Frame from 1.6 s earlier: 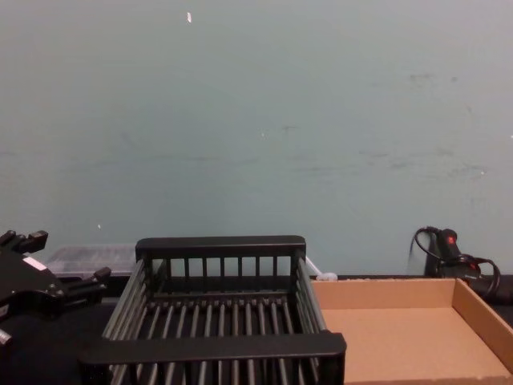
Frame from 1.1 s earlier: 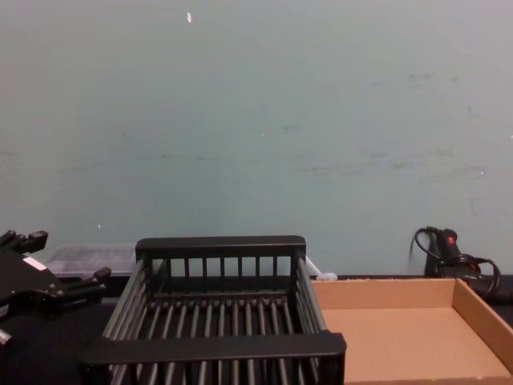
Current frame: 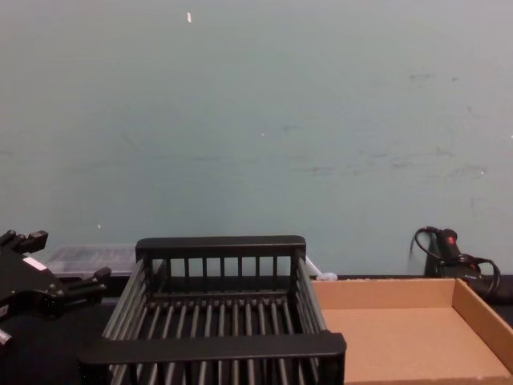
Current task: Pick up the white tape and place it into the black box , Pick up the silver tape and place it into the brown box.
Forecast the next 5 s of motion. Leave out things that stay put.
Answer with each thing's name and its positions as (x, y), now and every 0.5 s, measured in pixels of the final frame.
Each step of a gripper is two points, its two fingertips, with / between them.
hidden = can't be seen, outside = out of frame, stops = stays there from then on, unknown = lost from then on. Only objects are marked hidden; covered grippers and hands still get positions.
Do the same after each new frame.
white tape roll: hidden hidden hidden hidden hidden hidden (508, 383) (493, 364) (467, 335) (437, 307) (382, 285)
right gripper: outside outside outside outside outside outside outside outside (486, 312)/(492, 304) (453, 284)/(459, 277) (397, 263)/(404, 257)

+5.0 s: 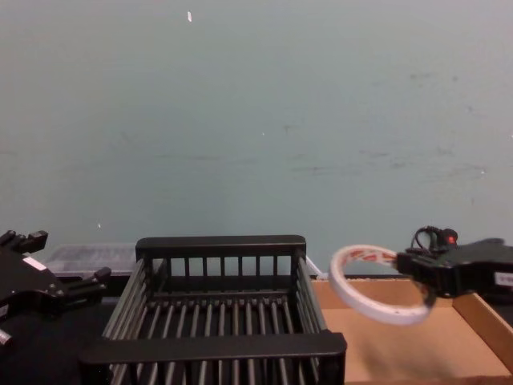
white tape roll: (382, 285) (336, 277) (289, 269) (261, 294) (262, 355) stops
right gripper: (397, 263)/(404, 257) (351, 256)/(359, 249) (306, 248)/(313, 241) (277, 244)/(288, 236) (272, 245)/(293, 233) (264, 249)/(302, 229) (262, 250)/(313, 226) (291, 249)/(341, 225) (341, 276)/(389, 247) (374, 339)/(420, 302) (375, 383)/(422, 344)

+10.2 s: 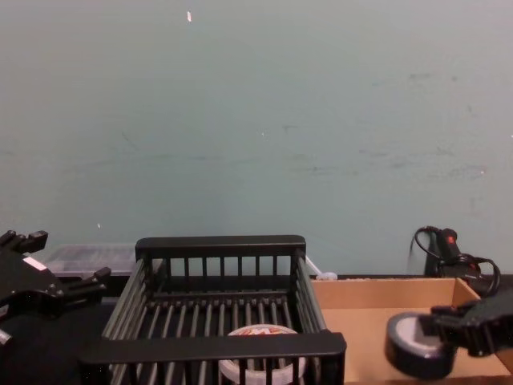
silver tape roll: (421, 346) (427, 325) (428, 325) (428, 344) (427, 359) stops
right gripper: (420, 325)/(434, 314) (429, 306)/(442, 298) (429, 306)/(443, 298) (417, 311)/(452, 294) (413, 308)/(465, 283) (436, 274)/(495, 248) (460, 290)/(511, 264) (471, 306)/(511, 279) stops

